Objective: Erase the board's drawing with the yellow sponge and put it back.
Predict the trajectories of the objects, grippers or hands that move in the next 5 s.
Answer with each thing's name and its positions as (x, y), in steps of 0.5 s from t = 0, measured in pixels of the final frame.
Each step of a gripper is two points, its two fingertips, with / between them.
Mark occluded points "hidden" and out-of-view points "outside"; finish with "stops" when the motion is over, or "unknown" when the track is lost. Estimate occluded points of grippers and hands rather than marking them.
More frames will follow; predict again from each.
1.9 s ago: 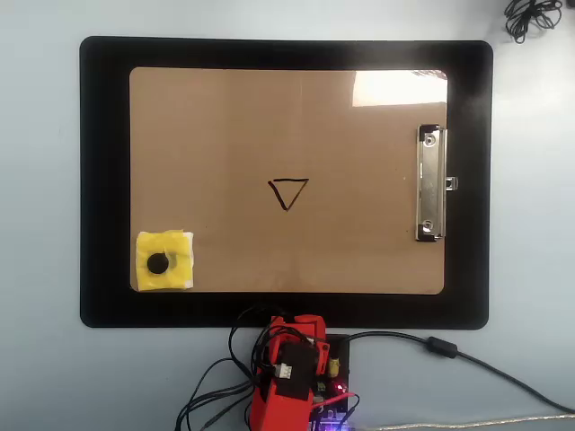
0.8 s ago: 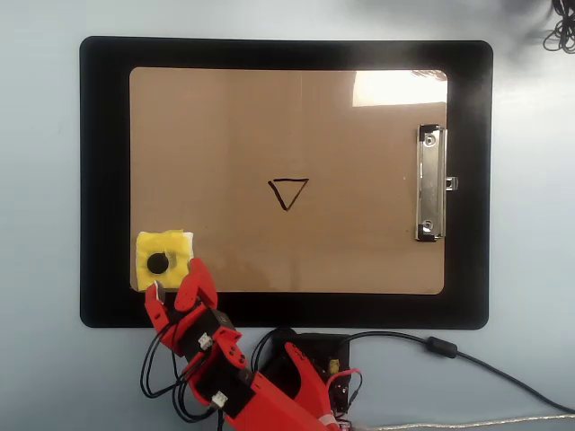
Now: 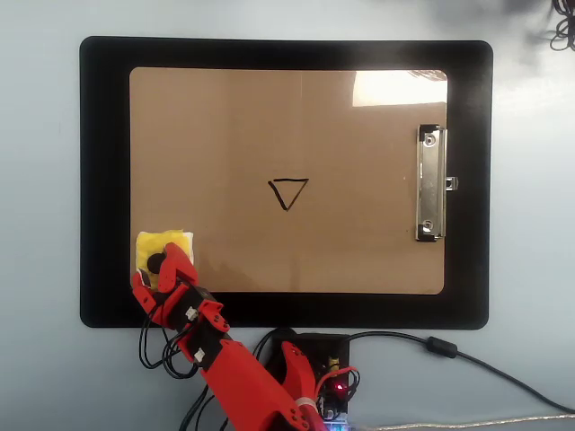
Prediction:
yellow sponge with black knob: (164, 260) (164, 260) (175, 253) (252, 230) (286, 217) (292, 193) (291, 176) (278, 183) (274, 212) (268, 179) (287, 176)
red robot gripper: (137, 273)/(170, 244) (144, 269)/(169, 245) (158, 261)/(182, 240) (236, 228)/(263, 222) (271, 210)/(298, 210) (279, 183)/(305, 183) (280, 165)/(305, 165) (265, 172)/(290, 171) (261, 204)/(286, 201) (253, 171)/(279, 168) (274, 166)/(299, 165)

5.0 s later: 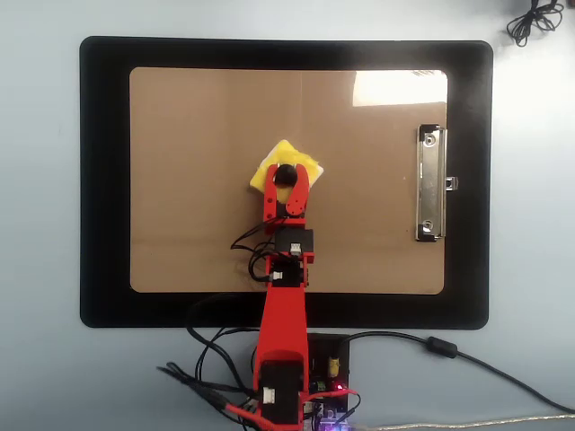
yellow sponge with black knob: (287, 176) (294, 173) (295, 172) (285, 176) (276, 180) (274, 199) (274, 219) (268, 190) (224, 238) (155, 261) (147, 258)
red robot gripper: (274, 166)/(299, 165) (282, 162)/(307, 162) (283, 162)/(308, 162) (272, 166)/(298, 165) (262, 171)/(287, 168) (261, 190)/(286, 189) (261, 211)/(286, 208) (254, 182)/(279, 180) (209, 233)/(235, 224) (136, 261)/(158, 242) (127, 259)/(149, 238)

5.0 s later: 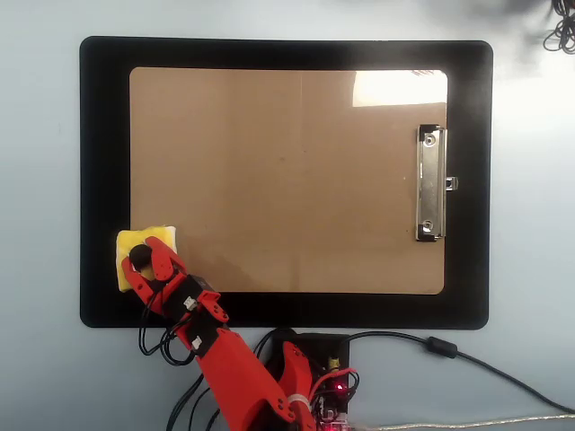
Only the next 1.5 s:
yellow sponge with black knob: (147, 258) (152, 249) stops
red robot gripper: (127, 259)/(149, 238) (134, 280)/(168, 253) (215, 292)/(248, 278) (271, 307)/(294, 304)

